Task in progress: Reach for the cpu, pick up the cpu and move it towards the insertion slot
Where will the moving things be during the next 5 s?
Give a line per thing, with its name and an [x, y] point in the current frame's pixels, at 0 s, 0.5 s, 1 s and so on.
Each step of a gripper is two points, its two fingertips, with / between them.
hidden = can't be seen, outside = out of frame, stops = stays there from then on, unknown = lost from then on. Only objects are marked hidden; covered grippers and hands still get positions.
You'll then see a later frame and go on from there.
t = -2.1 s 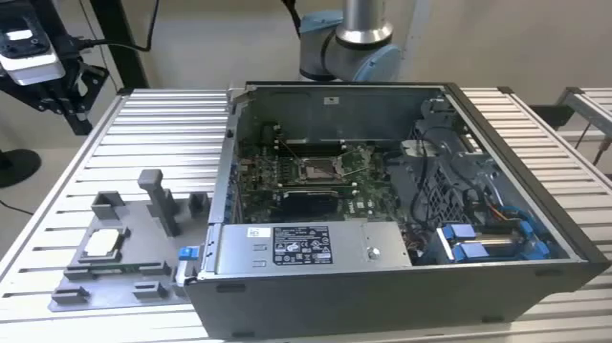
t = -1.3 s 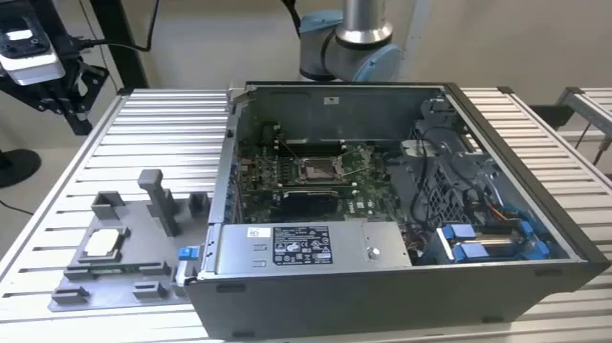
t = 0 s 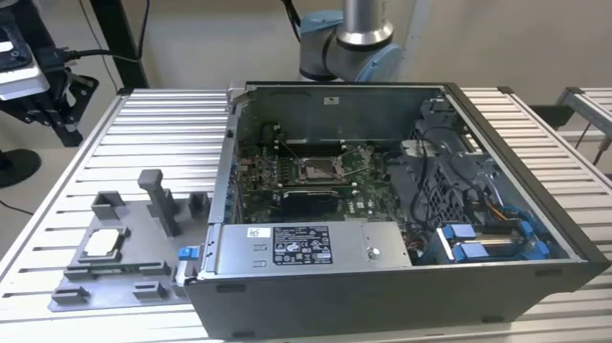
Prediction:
gripper: [81, 141]/[81, 141] [77, 143]/[77, 143] [77, 143]/[77, 143] [106, 135]/[37, 137] [106, 135]/[37, 137] [106, 135]/[38, 137] [107, 138]/[39, 140] [108, 140]/[41, 142] [110, 144]/[44, 146] [113, 148]/[47, 151] [115, 152]/[50, 155]

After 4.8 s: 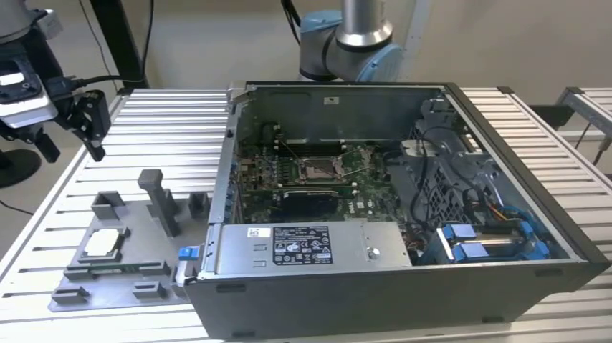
gripper: [114, 150]/[49, 153] [116, 154]/[52, 157] [117, 158]/[54, 160] [118, 159]/[54, 161] [118, 159]/[55, 162] [119, 161]/[56, 164] [121, 165]/[59, 168] [123, 169]/[61, 172] [125, 174]/[64, 176] [127, 178]/[67, 180] [128, 183]/[69, 186]

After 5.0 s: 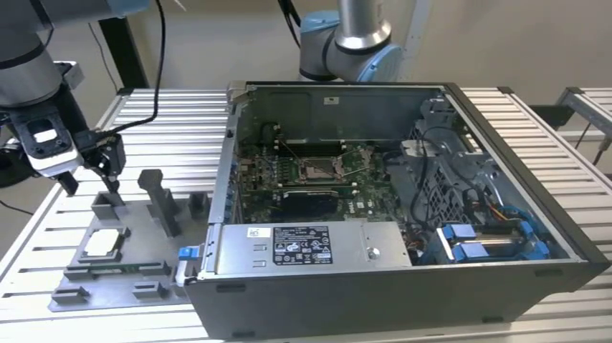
gripper: [128, 183]/[69, 186] [128, 190]/[69, 193] [129, 197]/[70, 200] [130, 201]/[71, 204] [130, 201]/[71, 204] [130, 203]/[72, 206] [131, 206]/[73, 209] [132, 209]/[75, 212] [133, 211]/[76, 214] [134, 213]/[78, 216] [135, 215]/[79, 218]

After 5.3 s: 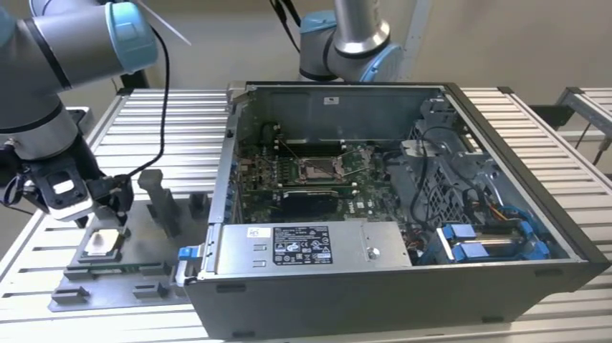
gripper: [135, 217]/[79, 220] [134, 220]/[79, 223] [133, 225]/[78, 228] [134, 229]/[78, 232] [134, 232]/[78, 235] [134, 234]/[79, 237] stops

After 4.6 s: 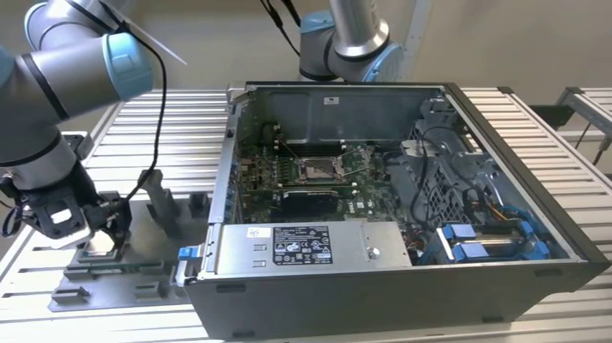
silver square CPU: [101, 242] [101, 242] [100, 241] [100, 241] [95, 236] [91, 232] [85, 225] [79, 218] [77, 216] stops
gripper: [133, 237]/[78, 240] [133, 238]/[78, 241] [109, 243]/[109, 243] [109, 243]/[109, 243] [104, 237]/[104, 237] [102, 233]/[102, 233] [97, 228]/[97, 228] [91, 220]/[91, 220] [88, 215]/[88, 215] stops

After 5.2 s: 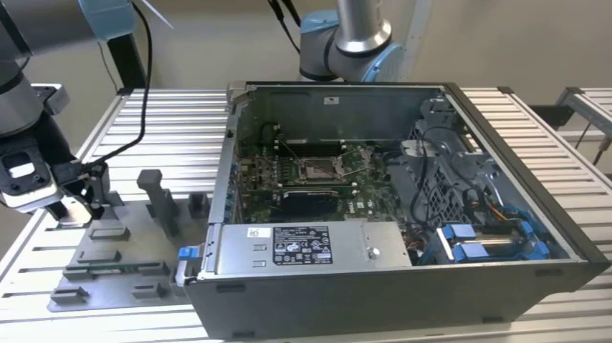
silver square CPU: [75, 212] [75, 212] [73, 210] [70, 207] [66, 202] [61, 197] [57, 192] [52, 186] [47, 181] [43, 175] [35, 166]
gripper: [88, 215]/[88, 215] [88, 214]/[88, 214] [87, 213]/[87, 213] [83, 209]/[83, 209] [79, 203]/[79, 203] [74, 197]/[74, 197] [70, 191]/[70, 191] [66, 185]/[66, 185] [62, 180]/[62, 180] [59, 175]/[59, 175] [52, 166]/[52, 166]

